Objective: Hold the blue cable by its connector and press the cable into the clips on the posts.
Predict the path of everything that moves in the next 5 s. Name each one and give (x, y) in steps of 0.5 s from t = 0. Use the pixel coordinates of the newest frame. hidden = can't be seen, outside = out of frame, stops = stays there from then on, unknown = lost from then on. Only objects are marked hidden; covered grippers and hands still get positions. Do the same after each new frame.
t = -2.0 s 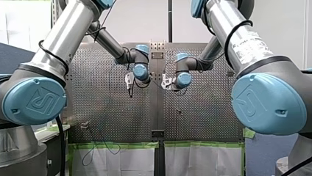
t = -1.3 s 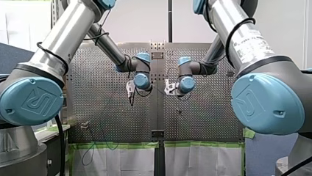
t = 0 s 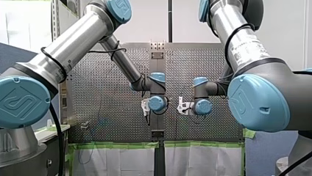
blue cable: (113, 112) (115, 111) (115, 110) (116, 109) (117, 108) (118, 107) (118, 107) stops
robot's left gripper: (166, 101) (166, 108) (164, 116) (170, 110) (172, 116) (173, 115) (173, 113) (174, 112) (173, 112) (173, 115) (172, 109)
robot's right gripper: (191, 110) (194, 109) (192, 110) (193, 115) (196, 114) (199, 112) (202, 109) (203, 111) (203, 110) (203, 107) (205, 105)

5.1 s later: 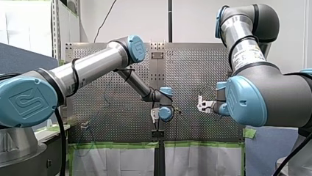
robot's left gripper: (171, 110) (171, 111) (170, 114) (173, 109) (175, 112) (176, 115) (180, 111) (181, 112) (181, 113) (180, 114) (180, 104)

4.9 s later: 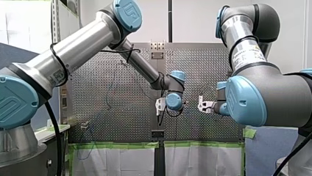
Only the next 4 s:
robot's left gripper: (180, 106) (178, 97) (173, 91) (168, 84) (161, 76) (158, 84) (155, 87) stops
robot's right gripper: (205, 106) (206, 107) (207, 107) (211, 106) (215, 96) (216, 91) stops

